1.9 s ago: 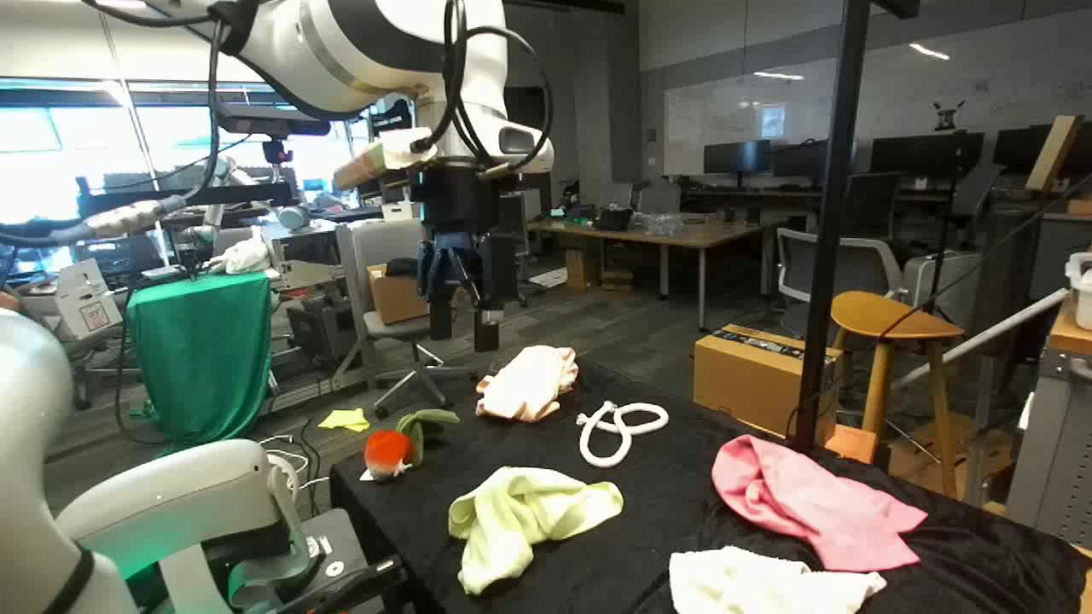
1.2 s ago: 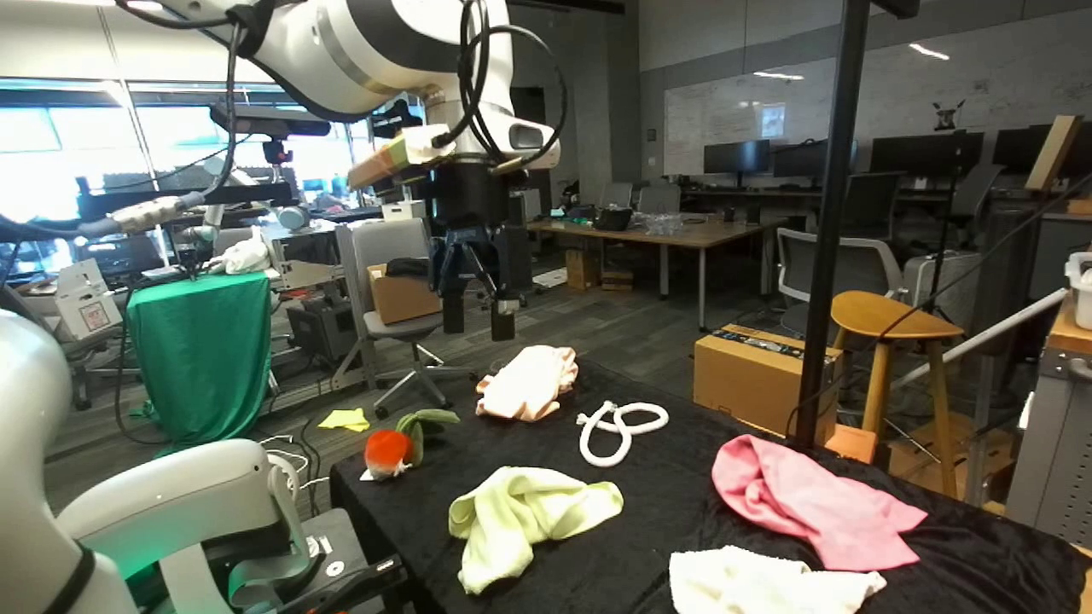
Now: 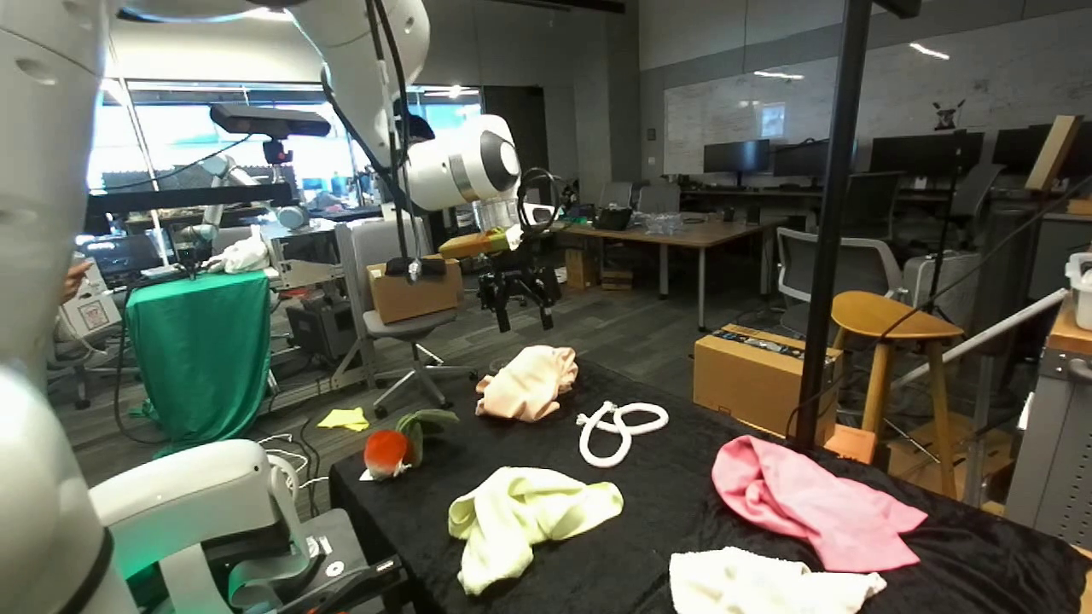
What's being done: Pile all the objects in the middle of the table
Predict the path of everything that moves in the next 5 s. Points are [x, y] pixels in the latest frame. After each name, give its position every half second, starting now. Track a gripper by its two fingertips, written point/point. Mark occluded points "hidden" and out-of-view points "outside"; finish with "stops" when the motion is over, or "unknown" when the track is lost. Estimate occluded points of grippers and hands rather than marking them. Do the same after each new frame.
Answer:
gripper: [549, 327]/[509, 330] [546, 344]/[509, 345] [541, 340]/[506, 341] [529, 359]/[499, 356] [510, 380]/[486, 379] [500, 377]/[477, 377] [547, 337]/[522, 337] [602, 344]/[573, 343] [589, 354]/[555, 350] [573, 367]/[538, 360] [563, 368]/[528, 359]

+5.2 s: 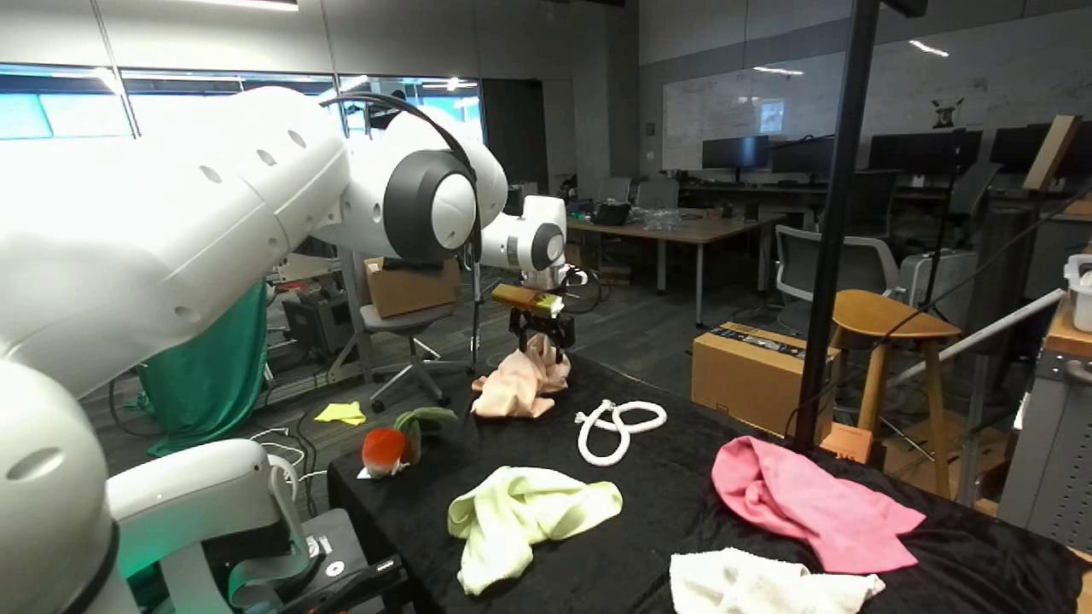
peach cloth: [522, 380] [522, 384] [522, 384] [522, 382] [522, 381] [529, 370] [562, 354] [590, 363] [602, 435] stops
gripper: [559, 361]/[525, 352] [546, 354]/[513, 343] [539, 365]/[505, 356] [538, 379]/[510, 374] [528, 372]/[519, 371] [539, 352]/[534, 352] [568, 314]/[564, 315] [591, 319]/[587, 321] [608, 336]/[585, 343] [607, 348]/[564, 353] [570, 370]/[524, 370]

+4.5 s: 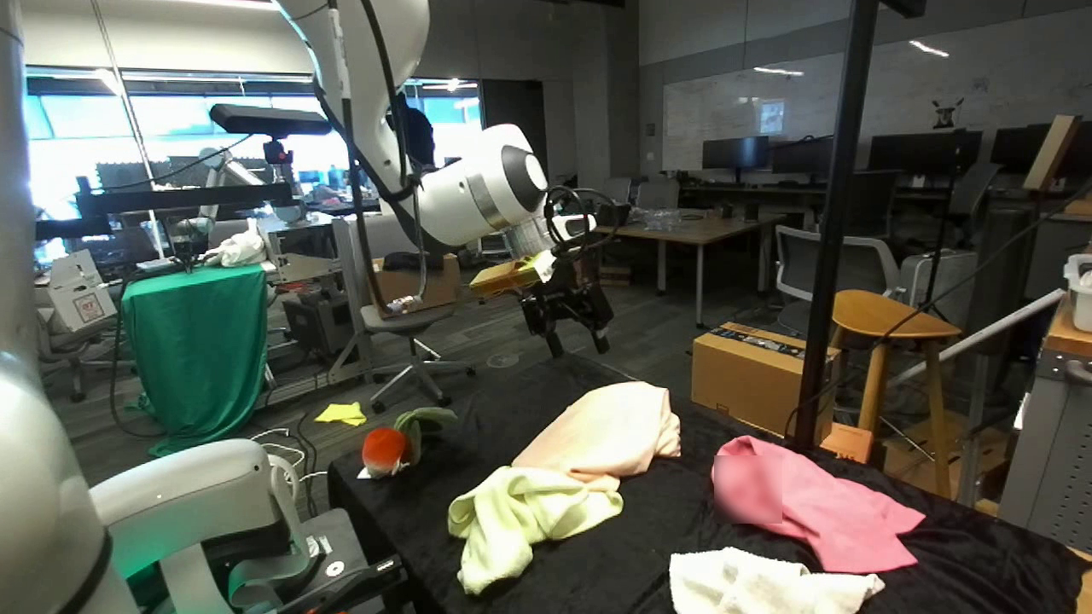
red plush radish with green leaves: [403, 442] [403, 442] [403, 442] [403, 442] [403, 442] [401, 442] [398, 444] [406, 444] [437, 428] [468, 412] [517, 399]
gripper: [605, 350]/[562, 354] [567, 372]/[521, 372] [519, 401]/[471, 397] [466, 409]/[425, 399] [431, 427]/[397, 411] [412, 449]/[380, 431] [409, 452]/[376, 434] [410, 452]/[387, 439] [417, 442]/[413, 439] [436, 422]/[433, 420] [516, 377]/[513, 376]

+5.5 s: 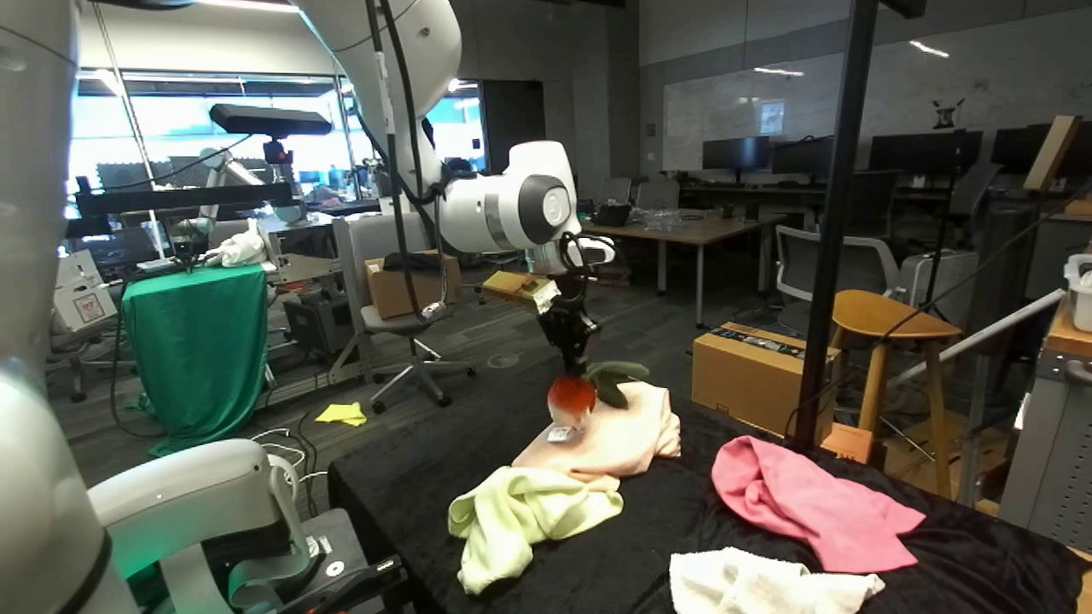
red plush radish with green leaves: [589, 392] [589, 420] [589, 430] stops
light green cloth: [522, 518] [522, 518] [522, 518] [522, 518] [522, 518] [522, 518] [522, 518] [522, 522] [522, 520] [524, 515] [538, 498]
gripper: [581, 373]/[574, 370] [604, 386]/[577, 376] [576, 422]/[542, 406] [520, 468]/[483, 445] [487, 493]/[449, 462] [497, 499]/[458, 467] [497, 506]/[456, 475] [517, 506]/[473, 484] [514, 508]/[483, 493] [505, 498]/[500, 495] [517, 484]/[514, 483]

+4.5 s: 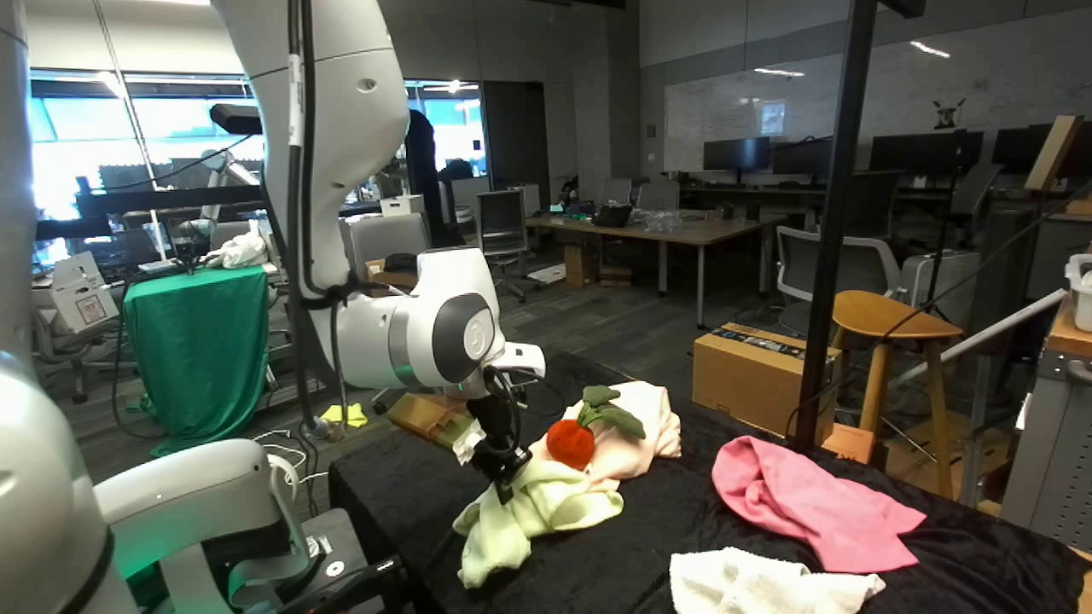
light green cloth: [524, 515] [539, 497] [557, 464] [579, 410] [597, 375] [608, 387] [611, 406] stops
gripper: [505, 497]/[501, 495] [519, 482]/[516, 480] [562, 426]/[559, 425] [583, 366]/[580, 365] [595, 327]/[592, 326] [615, 349]/[612, 349] [611, 384]/[608, 383] [591, 390]/[589, 389] [599, 387]/[581, 385] [621, 358]/[579, 355] [650, 337]/[604, 335]

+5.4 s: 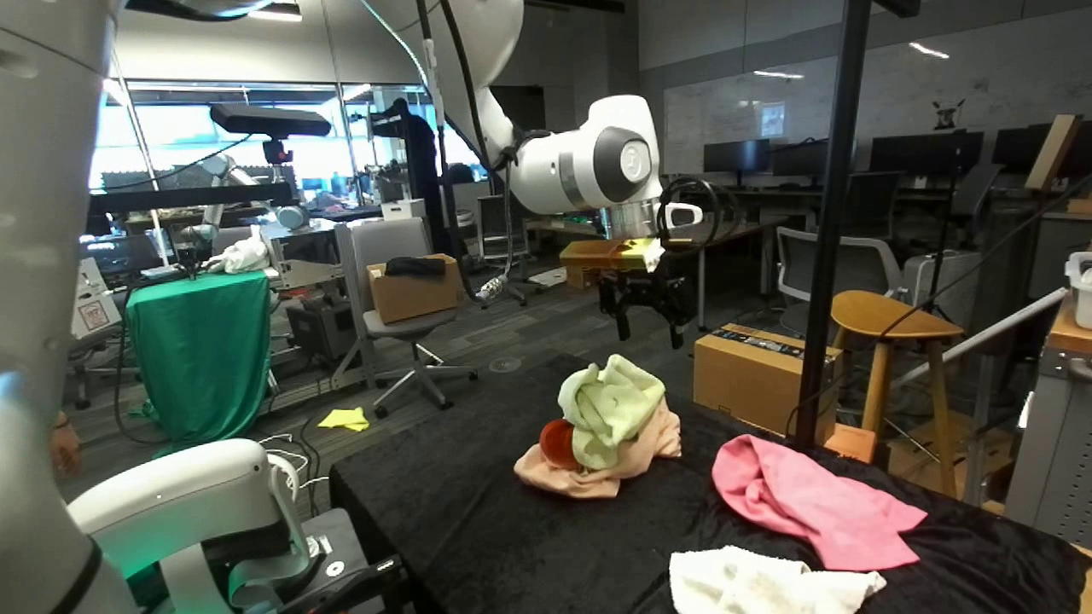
gripper: [678, 346]/[628, 340] [701, 396]/[649, 378] [695, 470]/[642, 439] [681, 544]/[632, 498] [684, 602]/[641, 542] outside/[673, 558] outside/[669, 550] outside/[675, 561] outside/[700, 568] outside/[702, 583] outside

